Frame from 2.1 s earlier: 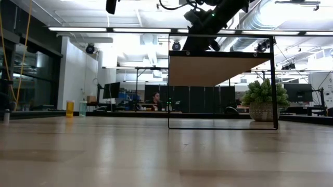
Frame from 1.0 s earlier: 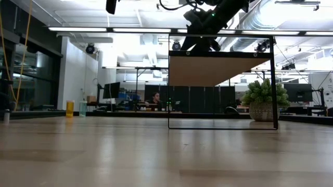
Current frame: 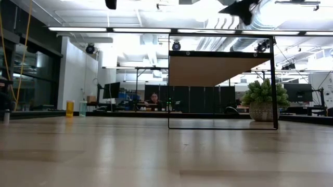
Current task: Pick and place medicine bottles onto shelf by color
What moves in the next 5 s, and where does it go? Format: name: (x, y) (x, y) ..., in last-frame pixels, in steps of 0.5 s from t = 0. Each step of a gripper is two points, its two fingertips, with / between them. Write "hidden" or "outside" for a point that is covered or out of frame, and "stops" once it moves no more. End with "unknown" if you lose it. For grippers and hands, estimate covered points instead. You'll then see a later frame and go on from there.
robot's right gripper: outside/(216, 13) outside outside outside outside outside outside/(228, 1) outside/(228, 4) outside/(229, 9) stops

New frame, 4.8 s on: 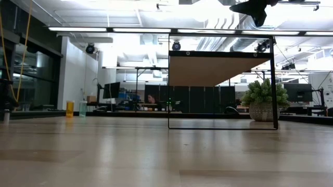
pink medicine bottle: hidden hidden hidden hidden hidden hidden (152, 5) (176, 25) (188, 24) (190, 28) (190, 30)
robot's left gripper: outside outside outside outside outside outside outside (175, 23)/(176, 19) (187, 19)/(190, 14) (187, 26)/(190, 22) (187, 26)/(190, 22)
robot's right gripper: outside/(229, 9) outside/(229, 9) outside/(229, 10) outside/(229, 10) outside/(229, 10) outside/(229, 10) outside/(222, 13) (200, 10)/(199, 23) (197, 19)/(197, 29) (184, 24)/(185, 32) (185, 27)/(186, 32)

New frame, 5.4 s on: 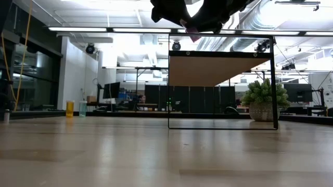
pink medicine bottle: (190, 31) (189, 36) hidden hidden hidden hidden hidden (180, 2) hidden hidden hidden
robot's left gripper: (187, 26)/(190, 22) (186, 27)/(190, 22) (182, 24)/(187, 16) (151, 25)/(155, 14) (151, 27)/(155, 15) (151, 26)/(155, 16) (151, 24)/(153, 12) (160, 1)/outside outside outside outside
robot's right gripper: (186, 28)/(187, 33) (188, 32)/(189, 35) (189, 35)/(190, 37) (190, 35)/(191, 45) (179, 50)/(181, 56) (185, 57)/(186, 60) (187, 54)/(188, 56) (183, 6)/(184, 12) outside outside outside

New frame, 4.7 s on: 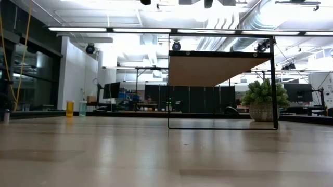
pink medicine bottle: hidden hidden hidden hidden hidden hidden (209, 12) (207, 24) (205, 41) (203, 50) hidden
robot's left gripper: outside outside outside outside outside outside outside (202, 31)/(208, 29) (203, 41)/(210, 40) (199, 51)/(206, 51) (199, 55)/(206, 54)
robot's right gripper: outside outside outside outside outside outside/(202, 3) outside outside stops

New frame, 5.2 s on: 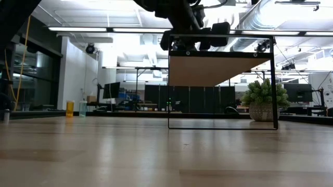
robot's left gripper: (199, 55)/(206, 55) (197, 56)/(210, 56) (197, 53)/(213, 54) (194, 42)/(209, 42) outside outside outside outside outside outside outside

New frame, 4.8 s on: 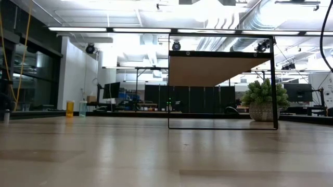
robot's right gripper: outside outside outside outside outside outside outside outside outside (216, 15)/(220, 17) (216, 56)/(220, 58)

